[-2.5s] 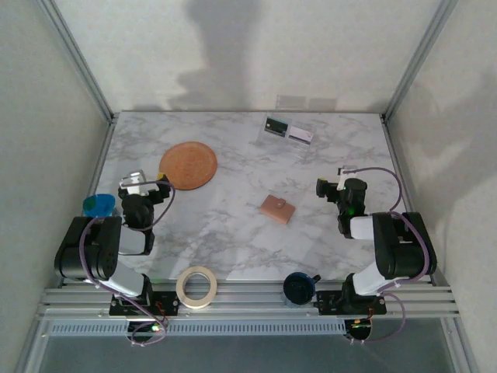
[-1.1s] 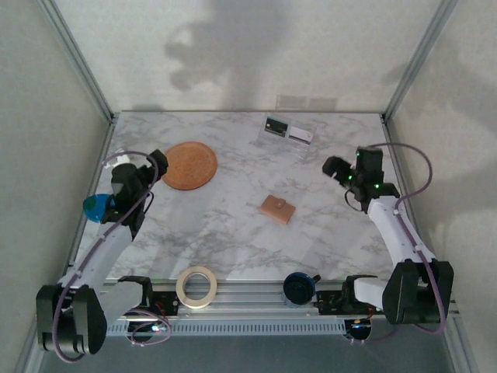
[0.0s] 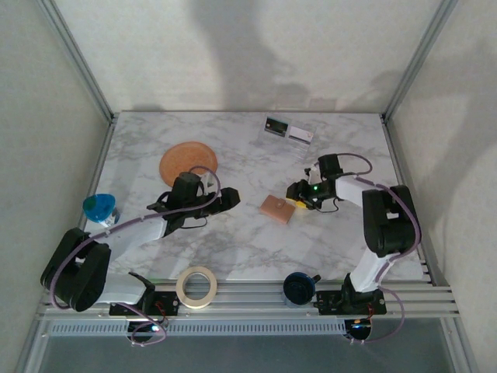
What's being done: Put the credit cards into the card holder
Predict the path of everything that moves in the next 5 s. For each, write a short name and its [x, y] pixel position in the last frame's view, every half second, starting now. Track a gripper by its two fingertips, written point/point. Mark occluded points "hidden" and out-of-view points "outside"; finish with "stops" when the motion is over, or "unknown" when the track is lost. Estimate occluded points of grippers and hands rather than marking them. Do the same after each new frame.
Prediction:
brown leather card holder: [277, 209] [266, 215] [258, 218] [256, 218] [254, 218] [253, 218] [252, 216] [252, 216] [252, 220] stops
robot's left gripper: [221, 204]/[239, 197] [229, 211]/[244, 203] [239, 215]/[250, 210] [243, 217]/[253, 213] [248, 214]/[248, 214] [246, 215]/[246, 215] [245, 215]/[245, 215] [246, 215]/[246, 215] [238, 215]/[248, 211] [229, 211]/[239, 207] [228, 210]/[239, 205]
robot's right gripper: [286, 198]/[294, 203] [263, 217]/[269, 219] [270, 219]/[276, 222] [265, 221]/[268, 222] [263, 219]/[267, 221] [252, 219]/[261, 218] [255, 216]/[259, 215] [278, 216]/[278, 216] [264, 208]/[264, 208] [258, 218]/[271, 217] [263, 211]/[263, 211]

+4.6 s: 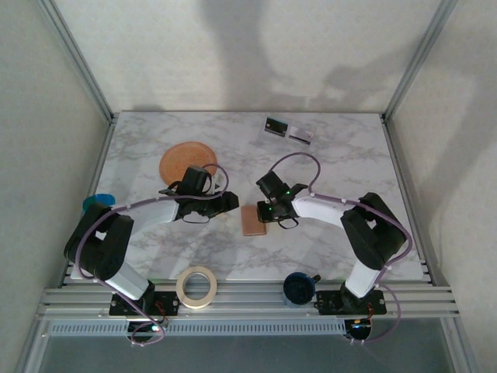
brown leather card holder: [253, 220] [248, 220] [240, 220] [242, 220] [248, 221] [245, 221] [241, 221] [238, 221] [252, 221] stops
robot's right gripper: [262, 216]/[268, 215] [260, 209]/[260, 209] [251, 208]/[251, 208] [265, 214]/[266, 214] [273, 218]/[278, 218] [271, 206]/[283, 205] [251, 204]/[262, 204] [245, 220]/[258, 220] [270, 222]/[277, 223] [276, 226]/[284, 227] [273, 215]/[286, 213]

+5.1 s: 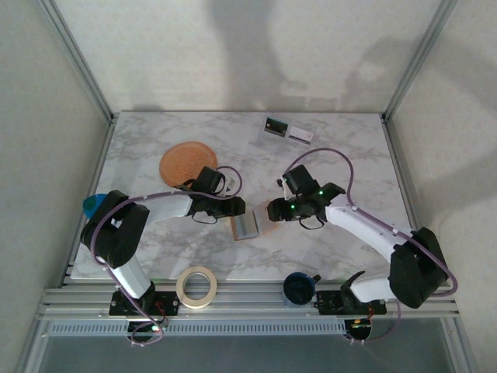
clear acrylic card stand: [286, 136] [286, 136] [286, 136] [286, 136] [286, 136] [286, 135] [274, 153] [274, 166] [269, 174] stops
white card with black stripe: [301, 135] [301, 135] [301, 135] [301, 135] [301, 135] [301, 134] [289, 150] [290, 166] [284, 178] [283, 183] [281, 185]
black credit card: [276, 127] [276, 127] [276, 127] [276, 127] [276, 127] [275, 127] [262, 147] [266, 157] [262, 164] stops
robot's left gripper: [233, 212]/[244, 211] [231, 207]/[243, 205] [227, 200]/[239, 198] [215, 197]/[228, 194] [212, 200]/[225, 197] [210, 199]/[223, 197] [209, 199]/[223, 196] [216, 200]/[229, 197] [221, 200]/[234, 197] [227, 197]/[240, 194] [241, 183]/[252, 180]
robot's right gripper: [272, 214]/[285, 213] [256, 204]/[267, 203] [306, 145]/[319, 149] [307, 142]/[318, 145] [306, 142]/[314, 144] [309, 140]/[312, 140] [298, 154]/[300, 154] [300, 175]/[302, 176] [287, 190]/[291, 192] [279, 179]/[299, 185] [278, 174]/[294, 177]

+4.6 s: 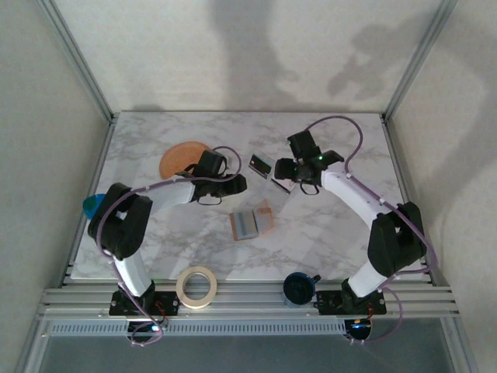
clear acrylic card stand: [268, 176] [268, 177] [271, 176] [271, 176] [274, 176] [277, 176] stops
white card with black stripe: [283, 183] [280, 186] [278, 187] [278, 187] [283, 187] [288, 187] [289, 186] [288, 186] [288, 186] [287, 181] [281, 172]
black credit card: [260, 166] [262, 165] [270, 162] [269, 162] hidden hidden hidden [274, 164] stops
robot's left gripper: [233, 189]/[245, 186] [244, 178]/[256, 175] [254, 171]/[265, 168] [240, 182]/[252, 180] [236, 188]/[248, 185] [233, 193]/[246, 191] [232, 194]/[245, 192] [236, 196]/[248, 193] [238, 193]/[249, 191] [238, 194]/[249, 191] [244, 177]/[254, 174]
robot's right gripper: [281, 172]/[302, 175] [274, 177]/[288, 180] [278, 180]/[294, 182] [276, 183]/[293, 178] [285, 184]/[299, 178] [293, 179]/[297, 177] [292, 181]/[292, 181] [287, 185]/[287, 185] [287, 189]/[289, 188] [288, 188]/[288, 188] [288, 174]/[288, 174]

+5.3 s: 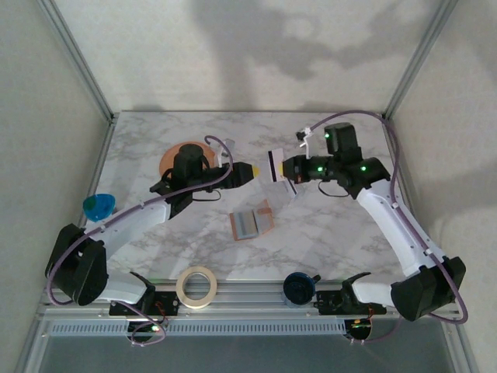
white card with black stripe: [276, 166] [262, 169] [261, 169] [245, 197] [242, 215] [247, 218] [250, 219] stops
robot's left gripper: [251, 173]/[258, 172] [254, 174]/[256, 175] [256, 175]/[256, 175] [241, 194]/[241, 194] [241, 220]/[241, 220] [244, 222]/[244, 222] stops
robot's right gripper: [280, 170]/[280, 170] [267, 174]/[267, 174] [264, 174]/[264, 174] [260, 194]/[270, 192] [265, 218]/[271, 216] [268, 218]/[274, 217] [272, 222]/[277, 221] [272, 224]/[275, 224] stops

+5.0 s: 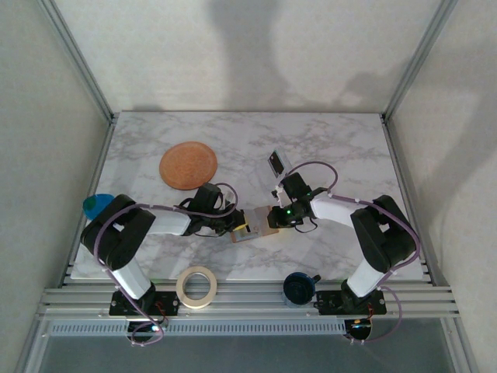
white card with black stripe: [253, 221] [256, 221] [257, 221] [258, 221] [253, 223] [250, 224] [247, 224] [245, 224] stops
robot's left gripper: [246, 223]/[246, 223] [249, 224]/[249, 224] [251, 226]/[251, 226] [252, 226]/[255, 225] [243, 226]/[253, 222] [233, 220]/[241, 215] [228, 222]/[233, 220] stops
robot's right gripper: [270, 225]/[274, 225] [270, 225]/[274, 225] [269, 225]/[274, 225] [267, 225]/[274, 225] [268, 223]/[278, 221] [253, 225]/[274, 218] [246, 227]/[270, 218] [250, 226]/[274, 219] [250, 225]/[276, 218] [252, 224]/[277, 217] [255, 225]/[280, 219]

